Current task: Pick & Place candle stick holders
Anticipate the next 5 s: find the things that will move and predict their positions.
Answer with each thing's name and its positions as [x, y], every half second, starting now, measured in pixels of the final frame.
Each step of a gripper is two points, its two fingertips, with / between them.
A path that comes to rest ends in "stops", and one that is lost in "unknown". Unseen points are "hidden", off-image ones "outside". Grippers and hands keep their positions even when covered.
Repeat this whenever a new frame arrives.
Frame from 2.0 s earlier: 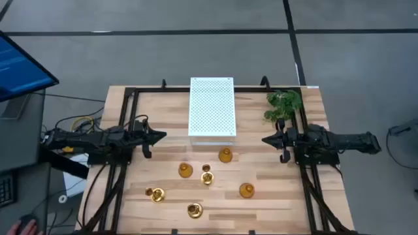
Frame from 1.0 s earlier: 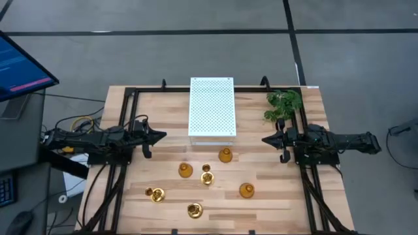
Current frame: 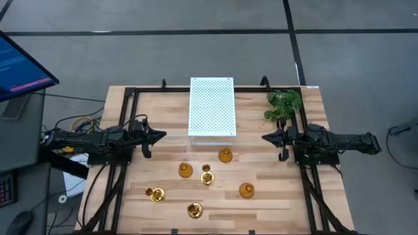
tall gold candlestick holder: [207, 175] [207, 175] [207, 175] [207, 175] [207, 175] [207, 175] [207, 175] [207, 175] [209, 170] [214, 138] [223, 90]
robot's left gripper: [167, 133]/[167, 133] [163, 128]/[163, 128] [161, 119]/[161, 119] [170, 115]/[170, 115] stops
robot's right gripper: [262, 136]/[262, 136] [262, 131]/[262, 131] [265, 128]/[265, 128] [265, 127]/[264, 122] [235, 157]/[233, 147] [213, 178]/[212, 167] [204, 180]/[203, 170] [204, 177]/[204, 174] [204, 172]/[204, 172] [213, 136]/[213, 135] [223, 82]/[223, 81]

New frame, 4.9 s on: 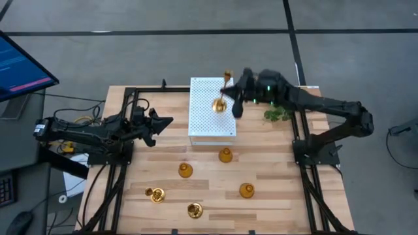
tall gold candlestick holder: [223, 92] [224, 80] [225, 67] stops
robot's right gripper: [221, 89]/[221, 89] [224, 69]/[224, 69] [223, 66]/[223, 65] [224, 66]/[224, 65] [221, 68]/[221, 67] [221, 68]/[222, 67] [219, 71]/[224, 64] [243, 81]/[247, 72] [251, 137]/[252, 129] [222, 175]/[221, 164] [211, 204]/[209, 192]

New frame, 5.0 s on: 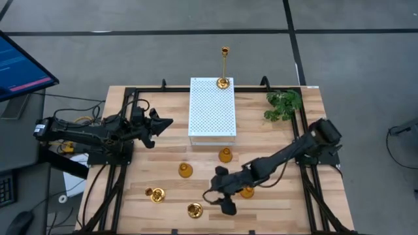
medium gold candlestick holder: [194, 210] [194, 210] [194, 210] [194, 210] [200, 199] [206, 185] [213, 172] [218, 142] [223, 109] [224, 93] [224, 94]
robot's right gripper: [211, 205]/[209, 193] [201, 210]/[198, 197] [196, 214]/[192, 201] [194, 218]/[189, 206] [191, 214]/[190, 210] [191, 211]/[191, 210] [208, 178]/[207, 177] [222, 125]/[222, 124] [230, 88]/[230, 87] [219, 92]/[220, 91] [221, 93]/[221, 92]

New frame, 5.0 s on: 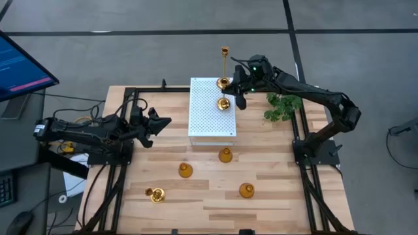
robot's left gripper: [167, 119]/[167, 119] [167, 118]/[167, 118] [167, 118]/[167, 118] [167, 118]/[167, 118] [167, 119]/[167, 119] [177, 130]/[177, 130] [162, 149]/[162, 149] [133, 164]/[133, 166] [138, 169]/[138, 176] [145, 173]/[142, 184] [146, 181]/[142, 191]
robot's right gripper: [221, 92]/[221, 91] [221, 94]/[221, 92] [222, 95]/[222, 92] [223, 98]/[223, 92] [245, 108]/[245, 100] [264, 135]/[264, 129] [269, 149]/[268, 145] [270, 151]/[269, 146] [269, 154]/[268, 150] stops

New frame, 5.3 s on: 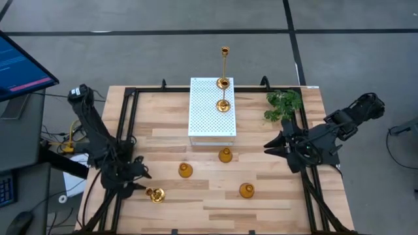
short gold candlestick holder: [155, 195] [155, 195] [156, 194] [158, 192] [160, 190] [176, 148] [201, 127] [221, 121] stops
robot's left gripper: [151, 182]/[147, 192] [154, 188]/[149, 198] [158, 188]/[154, 198] [156, 194]/[154, 197] [161, 188]/[160, 189] [174, 142]/[175, 143] [208, 120]/[208, 121] [222, 113]/[222, 114] [225, 116]/[226, 116] stops
robot's right gripper: [265, 151]/[265, 147] [263, 148]/[263, 144] [263, 146]/[263, 142] [263, 146]/[263, 142] [263, 145]/[263, 141] [263, 133]/[263, 129] [273, 118]/[274, 114] stops

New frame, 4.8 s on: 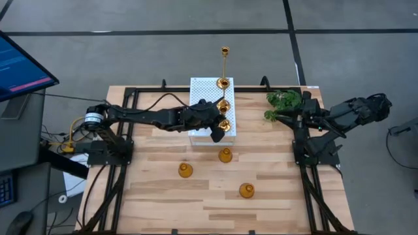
robot's left gripper: [225, 116]/[226, 117] [225, 115]/[226, 117] [225, 113]/[227, 120] [202, 106]/[206, 116] [158, 146]/[159, 156] [163, 160]/[163, 170] [171, 162]/[171, 172] [174, 160]/[173, 170] [177, 158]/[175, 168] [177, 159]/[176, 169] [181, 163]/[178, 172]
robot's right gripper: [276, 117]/[277, 113] [276, 117]/[277, 113] [276, 118]/[277, 114] [276, 120]/[276, 116] [276, 120]/[276, 115] [272, 123]/[272, 119] [270, 124]/[271, 119] stops

